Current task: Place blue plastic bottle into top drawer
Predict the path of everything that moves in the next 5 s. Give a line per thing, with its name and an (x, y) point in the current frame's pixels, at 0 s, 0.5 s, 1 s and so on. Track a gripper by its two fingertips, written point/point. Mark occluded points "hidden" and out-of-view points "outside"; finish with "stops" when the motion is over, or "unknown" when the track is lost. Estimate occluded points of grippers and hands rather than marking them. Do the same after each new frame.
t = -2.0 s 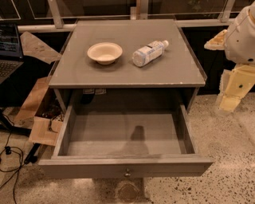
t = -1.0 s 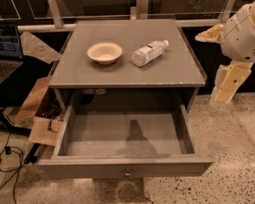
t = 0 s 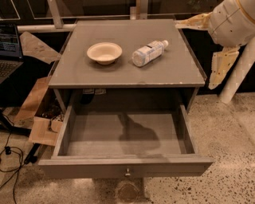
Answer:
robot gripper: (176, 26)/(211, 88) (175, 25)/(210, 87) (175, 24)/(209, 84) (172, 18)/(205, 72) (166, 17)/(198, 65) (158, 17)/(188, 60) (149, 20)/(177, 61) (142, 23)/(168, 63) (137, 28)/(164, 66) (133, 33)/(159, 69) (133, 38)/(159, 72)

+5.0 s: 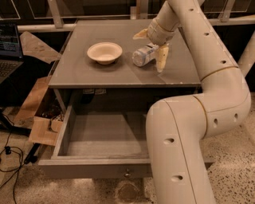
blue-labelled plastic bottle: (150, 53) (150, 53) (150, 54) (150, 54) (150, 53) (150, 53) (153, 49) (152, 50) (151, 56) (153, 54) (151, 58)
robot gripper: (133, 38)/(159, 72) (132, 40)/(158, 72) (133, 44)/(155, 71) (135, 49)/(152, 69) (135, 49)/(149, 68) (135, 49)/(146, 66) (139, 44)/(148, 61) (138, 44)/(148, 62) (137, 48)/(147, 69) (140, 44)/(151, 68) (138, 49)/(149, 73)

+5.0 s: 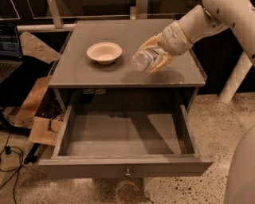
blue-labelled plastic bottle: (151, 58) (153, 62) (154, 69) (155, 77) (155, 85) (153, 94) (155, 106) (159, 114) (159, 118) (159, 120) (159, 120)
robot gripper: (138, 49)/(149, 73) (139, 51)/(151, 77) (140, 57)/(151, 86) (141, 64)/(150, 95) (143, 73)/(150, 102) (141, 81)/(147, 111) (145, 94)/(150, 124) (149, 102)/(153, 130) (151, 108)/(153, 133) (151, 110)/(153, 134) (151, 110)/(153, 134)

